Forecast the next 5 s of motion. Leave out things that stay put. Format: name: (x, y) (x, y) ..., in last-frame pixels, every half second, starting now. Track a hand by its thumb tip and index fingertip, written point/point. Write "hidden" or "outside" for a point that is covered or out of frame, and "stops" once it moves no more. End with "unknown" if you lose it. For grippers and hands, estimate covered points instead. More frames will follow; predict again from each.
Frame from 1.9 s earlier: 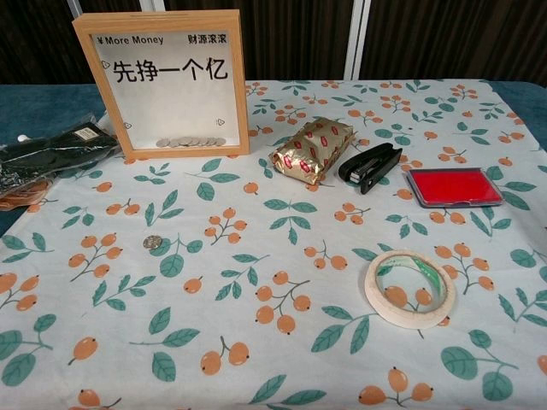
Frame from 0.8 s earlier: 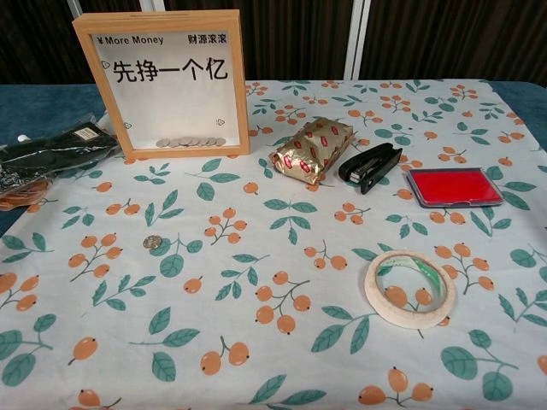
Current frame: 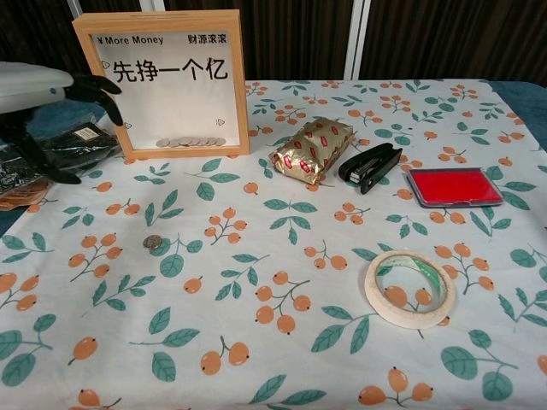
silver coin: (152, 243) (152, 243) (152, 243) (152, 243) (152, 243) (152, 243) (152, 242) (149, 240) (147, 241) (146, 240) (145, 233)
five-fingered robot hand: (78, 181)/(120, 123) (117, 219)/(154, 172) (129, 230)/(164, 184) (137, 236)/(171, 191) (145, 241)/(179, 196) (146, 243)/(179, 200) (147, 247)/(177, 206) (149, 249)/(173, 214) (149, 249)/(165, 224) (149, 248)/(155, 233) (147, 237)/(150, 230)

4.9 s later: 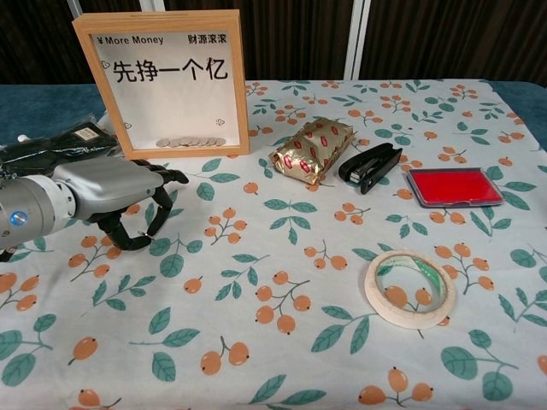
silver coin: (145, 237) (143, 219) (127, 111) (115, 9) hidden hidden hidden hidden (153, 6) (157, 6) (159, 8)
five-fingered robot hand: (148, 241)/(150, 234) (144, 223)/(147, 216) (129, 117)/(132, 108) (117, 15)/(121, 3) outside outside outside outside (154, 7)/(157, 0) (159, 7)/(162, 0) (161, 11)/(163, 2)

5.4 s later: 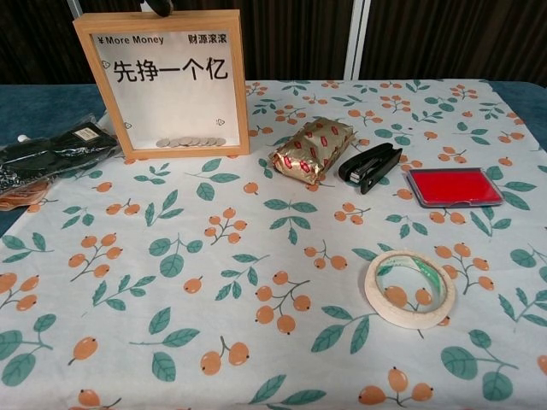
silver coin: (163, 9) (162, 8) (162, 9) (163, 6) (167, 6) (170, 6) (171, 7) (174, 14) (183, 70) (190, 142) (190, 142)

